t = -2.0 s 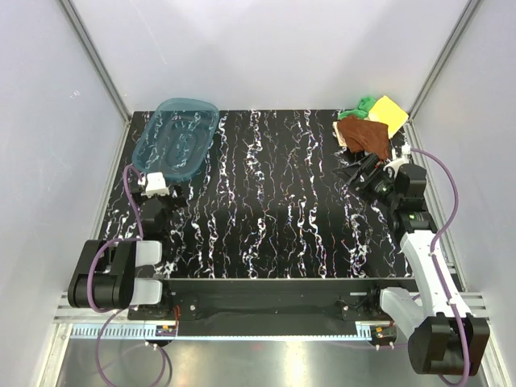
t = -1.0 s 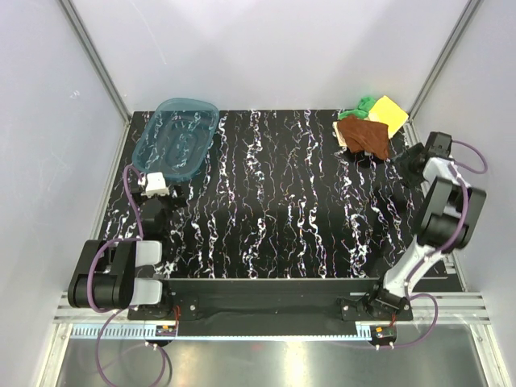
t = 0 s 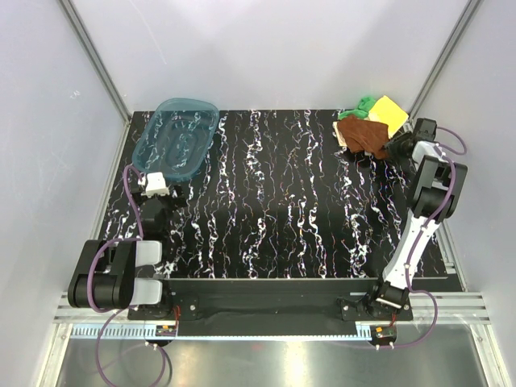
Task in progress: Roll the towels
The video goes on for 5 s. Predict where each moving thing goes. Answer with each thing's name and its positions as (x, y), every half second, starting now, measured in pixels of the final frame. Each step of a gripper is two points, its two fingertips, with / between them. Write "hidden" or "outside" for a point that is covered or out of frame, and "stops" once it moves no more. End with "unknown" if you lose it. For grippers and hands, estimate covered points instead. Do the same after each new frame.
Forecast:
brown towel: (364, 135) (364, 135) (367, 138) (371, 140) (343, 148) (297, 163) (319, 169) (319, 177) (319, 178) (318, 180) (314, 191)
green towel: (360, 110) (360, 110) (358, 113) (356, 116) stops
robot's left gripper: (151, 191)/(177, 187) (151, 191)/(177, 187) (151, 191)/(177, 187) (148, 178)/(175, 173) (192, 180)/(211, 172) (259, 201)/(281, 210) (294, 224)/(321, 236) (283, 222)/(309, 232) (282, 227)/(303, 234) (290, 228)/(293, 229) (273, 218)/(273, 218)
robot's right gripper: (382, 149)/(386, 158) (382, 155)/(383, 158) (382, 158)/(382, 158) (385, 134)/(385, 134) (340, 96)/(340, 96) (322, 86)/(322, 86) (347, 107)/(347, 107) (355, 122)/(355, 122) (358, 127)/(358, 127) (357, 130)/(357, 130) (361, 126)/(361, 126)

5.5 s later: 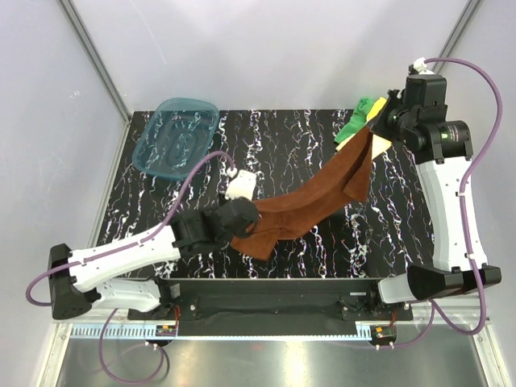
brown towel: (310, 202) (298, 211) (286, 221) (276, 229) (276, 229) (278, 225) stops
robot's left gripper: (238, 209)/(238, 209) (218, 143)/(218, 143) (199, 238)/(217, 244) (200, 229)/(229, 235) (217, 204)/(235, 202) (209, 202)/(226, 198) (207, 200)/(230, 195) (193, 192)/(218, 185) (195, 198)/(214, 193) (203, 188)/(214, 186) (209, 189)/(209, 189)
robot's right gripper: (370, 123)/(370, 123) (371, 106)/(371, 106) (352, 208)/(370, 221) (343, 193)/(362, 210) (328, 193)/(328, 193) (334, 190)/(334, 190) (336, 188)/(341, 194) (340, 166)/(354, 178) (322, 193)/(333, 201) stops

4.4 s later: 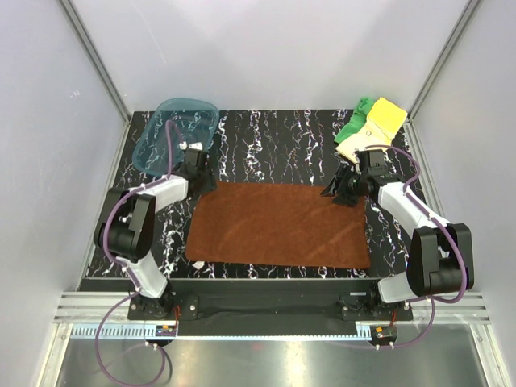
robot's left gripper: (202, 189)/(213, 186) (209, 189)/(209, 189) (193, 188)/(214, 186) (188, 195)/(214, 192) (190, 197)/(206, 193) (198, 193)/(207, 190) (203, 189)/(203, 189) (183, 194)/(208, 191) (208, 191)/(230, 187) (209, 195)/(227, 189) (222, 198)/(240, 195)
robot's right gripper: (322, 194)/(332, 201) (322, 195)/(332, 202) (322, 199)/(332, 205) (322, 200)/(332, 206) (322, 201)/(332, 206) (323, 202)/(332, 207) stops

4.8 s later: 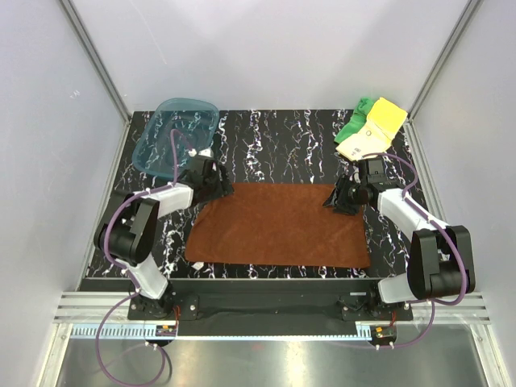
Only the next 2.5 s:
robot's left gripper: (217, 195)/(234, 190) (218, 190)/(234, 188) (229, 193)/(241, 194) (233, 204)/(245, 205) (230, 203)/(243, 205) (224, 203)/(239, 206)

